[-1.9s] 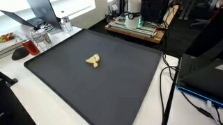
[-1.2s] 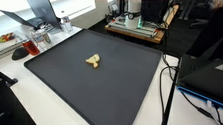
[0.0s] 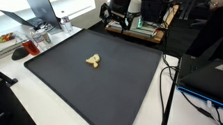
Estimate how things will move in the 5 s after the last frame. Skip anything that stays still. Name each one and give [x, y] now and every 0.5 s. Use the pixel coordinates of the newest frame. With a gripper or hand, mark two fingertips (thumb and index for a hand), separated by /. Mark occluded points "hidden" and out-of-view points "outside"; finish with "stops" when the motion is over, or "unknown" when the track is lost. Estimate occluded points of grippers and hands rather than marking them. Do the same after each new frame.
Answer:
operator's hand: outside outside outside outside [212, 29]/[201, 33] [199, 24]/[189, 29] [192, 11]/[183, 16] [187, 4]/[180, 7] outside outside outside
gripper: [105, 27]/[120, 34] [98, 40]/[110, 49] [97, 46]/[109, 56] [97, 50]/[108, 61] [87, 57]/[99, 66] [75, 61]/[87, 68] [69, 63]/[80, 67] [73, 60]/[83, 61] [82, 53]/[91, 52] [89, 49]/[96, 47] [94, 46]/[101, 44]

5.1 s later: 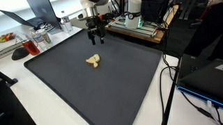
operator's hand: outside outside outside outside outside outside [219, 13]/[214, 16] [217, 15]/[206, 20] [213, 17]/[202, 20] [213, 18]/[202, 20] [211, 18]/[201, 21]
gripper: [95, 45]/[103, 44] [101, 41]/[109, 42] [108, 41]/[116, 44] [106, 37]/[116, 40] [109, 23]/[122, 27] [105, 27]/[119, 32] [98, 40]/[112, 46] [92, 52]/[105, 56] [93, 58]/[105, 62] [93, 62]/[104, 67] [93, 62]/[103, 68]

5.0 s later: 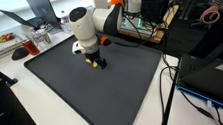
operator's hand: [211, 18]/[201, 21] [209, 19]/[199, 22] [210, 18]/[200, 21] [214, 14]/[203, 18] [216, 12]/[204, 17] [216, 11]/[205, 15] outside outside outside outside [222, 27]/[219, 29]
gripper: [93, 62]/[103, 68] [94, 63]/[101, 68] [96, 66]/[99, 67] [97, 66]/[99, 67] [97, 65]/[98, 66] [97, 64]/[99, 65] [94, 61]/[99, 64] [92, 56]/[104, 62] [96, 52]/[109, 59] [102, 55]/[114, 65] [98, 62]/[108, 73]

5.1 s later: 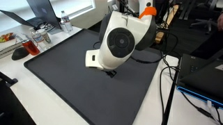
operator's hand: [222, 27]/[219, 29] [216, 29]/[206, 33] [199, 23]/[189, 27] [190, 11]/[183, 16] [187, 3]/[180, 7] outside outside outside outside outside outside
gripper: [97, 63]/[107, 73] [86, 63]/[98, 72] [79, 62]/[91, 68] [73, 63]/[84, 66] [75, 60]/[85, 61] [84, 56]/[92, 54] [88, 51]/[95, 49] [88, 45]/[96, 45] [89, 41]/[98, 43] [96, 42]/[106, 45] [103, 43]/[112, 47]

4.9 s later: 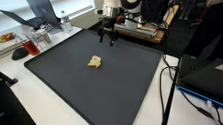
operator's hand: outside outside outside outside outside outside [222, 17]/[216, 19] [219, 12]/[211, 16] [214, 6]/[204, 10] [208, 8]/[198, 13] [204, 12]/[195, 16]
gripper: [102, 43]/[111, 46] [104, 46]/[114, 49] [103, 46]/[112, 50] [99, 43]/[110, 47] [101, 33]/[114, 40] [101, 33]/[115, 40] [97, 43]/[110, 51] [90, 48]/[102, 57] [90, 58]/[101, 65] [91, 59]/[101, 65] [89, 59]/[100, 64]

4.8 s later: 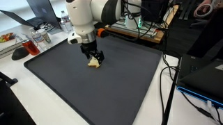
operator's hand: [204, 11]/[194, 16] [204, 12]/[195, 17] [206, 12]/[196, 17] [208, 12]/[198, 17] [210, 12]/[200, 17] [211, 10]/[201, 16] [212, 9]/[202, 15] [213, 6]/[203, 11] [214, 4]/[204, 10] [217, 10]/[210, 13] outside
gripper: [89, 58]/[100, 63] [90, 60]/[100, 64] [90, 63]/[101, 66] [90, 63]/[100, 66] [93, 65]/[98, 66] [96, 65]/[98, 65] [97, 64]/[99, 64] [96, 62]/[99, 63] [92, 55]/[102, 57] [92, 51]/[105, 54] [88, 49]/[101, 54]

